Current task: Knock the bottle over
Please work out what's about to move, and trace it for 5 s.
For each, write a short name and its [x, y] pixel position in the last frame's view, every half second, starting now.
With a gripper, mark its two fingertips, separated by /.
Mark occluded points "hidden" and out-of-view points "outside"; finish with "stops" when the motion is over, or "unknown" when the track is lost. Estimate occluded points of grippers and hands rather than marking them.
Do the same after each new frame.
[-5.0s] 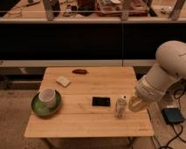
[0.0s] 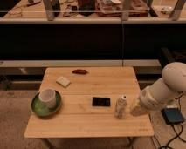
robot's right gripper: [136, 115]/[129, 112] [134, 112]/[127, 109] [139, 115]/[132, 112] [137, 114]/[136, 113] [140, 118]/[139, 118] [137, 119]/[135, 118] [135, 120]/[134, 119] [133, 122]/[132, 121] [132, 124]/[131, 124] [136, 126]/[129, 123] [132, 126]/[125, 123]

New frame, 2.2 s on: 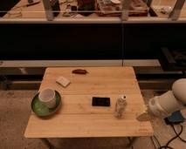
robot's right gripper: [139, 119]/[138, 118] [136, 120]/[135, 119] [135, 121]/[133, 120] [133, 123]/[132, 122] [132, 126]/[128, 124] [134, 126]/[128, 123] [132, 125]/[125, 122] [131, 123]/[125, 120] [129, 121]/[123, 118] [128, 120]/[122, 118] [125, 121]/[119, 118]

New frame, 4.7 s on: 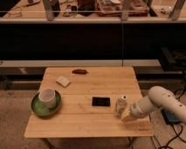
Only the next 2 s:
clear plastic bottle: [121, 107] [121, 107] [120, 105] [120, 104] [119, 103]
robot's right gripper: [125, 121]/[119, 118] [126, 119]/[120, 117] [124, 118]/[118, 116] [121, 117]/[115, 116] [116, 112]/[111, 111]

